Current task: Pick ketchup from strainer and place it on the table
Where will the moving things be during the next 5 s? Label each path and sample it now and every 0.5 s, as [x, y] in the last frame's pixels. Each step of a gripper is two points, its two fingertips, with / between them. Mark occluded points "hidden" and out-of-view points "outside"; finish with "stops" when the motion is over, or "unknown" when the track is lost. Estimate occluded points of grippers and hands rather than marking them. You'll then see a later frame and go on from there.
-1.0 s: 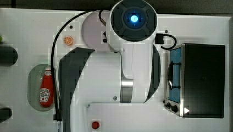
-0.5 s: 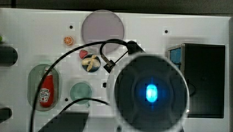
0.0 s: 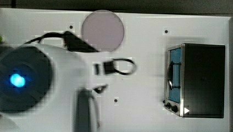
red ketchup bottle: hidden hidden [47, 88] [47, 88] [47, 88] [47, 88] [47, 86] [43, 86] [37, 86] [51, 68] [90, 55]
gripper: [97, 81]/[74, 65] [60, 90]/[39, 84] [35, 94]/[14, 92] [39, 94]/[20, 95] [51, 100]/[34, 100] [55, 98]/[39, 97] [50, 92]/[39, 92] [50, 96]/[39, 94] [36, 97]/[22, 94] [50, 78]/[35, 75] [89, 63]/[76, 57]

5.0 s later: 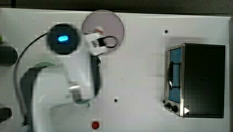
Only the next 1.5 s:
gripper: [93, 62]/[79, 56] [131, 63]/[119, 55] [135, 76]/[125, 69] [131, 80]/[120, 74]

